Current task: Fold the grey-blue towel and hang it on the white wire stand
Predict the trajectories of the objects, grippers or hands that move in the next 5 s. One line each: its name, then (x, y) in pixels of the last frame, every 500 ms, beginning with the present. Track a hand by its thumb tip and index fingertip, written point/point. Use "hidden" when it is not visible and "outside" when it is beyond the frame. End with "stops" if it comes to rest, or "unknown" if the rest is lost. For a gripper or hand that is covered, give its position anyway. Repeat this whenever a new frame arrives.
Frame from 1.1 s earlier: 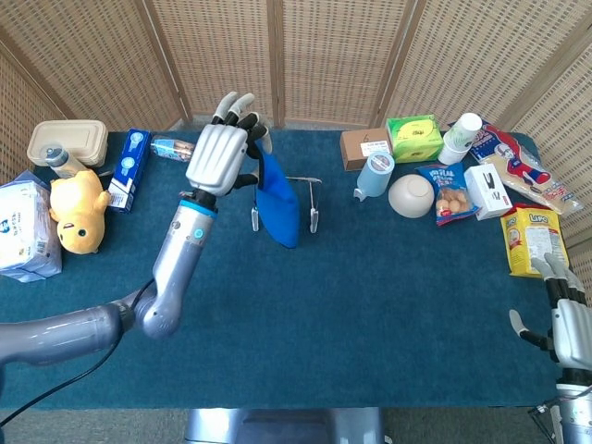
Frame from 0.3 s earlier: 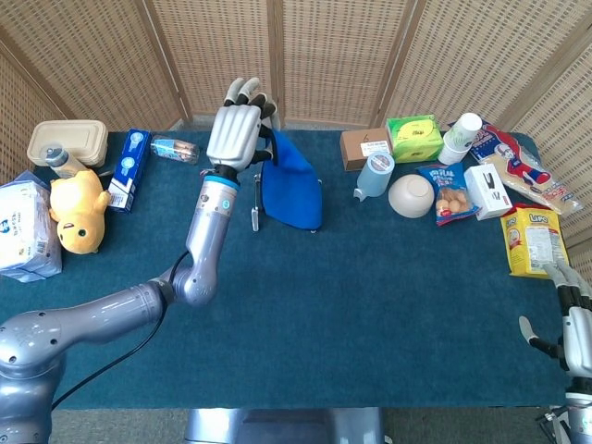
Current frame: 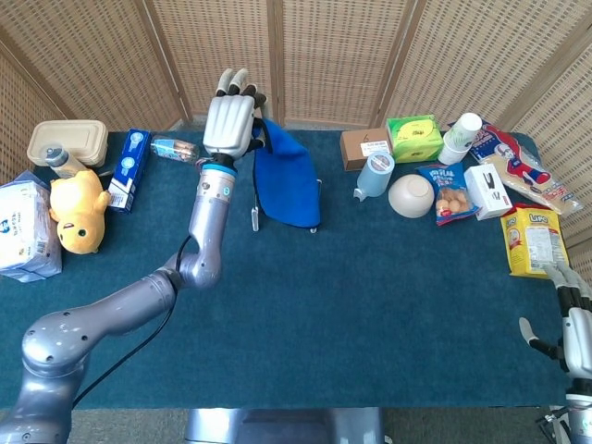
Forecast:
blue towel: (286, 177) (283, 179) (284, 181) (284, 190) (285, 197) stops
left robot hand: (268, 133)/(265, 117) (275, 137)/(275, 121) (275, 138)/(277, 120) (272, 140)/(280, 103) (265, 141)/(272, 83) (241, 162)/(242, 100) (173, 217)/(169, 159) (103, 276)/(96, 224) (58, 327)/(48, 280) (40, 357)/(29, 310) (43, 354)/(31, 308)
right robot hand: (522, 319)/(545, 265) (527, 321)/(552, 267) (529, 321)/(555, 267) (530, 321)/(555, 267) (530, 318)/(556, 263) (528, 310)/(552, 255) (520, 302)/(540, 247) (512, 300)/(527, 245) (504, 305)/(515, 250) (498, 311)/(506, 257) (497, 314)/(505, 260)

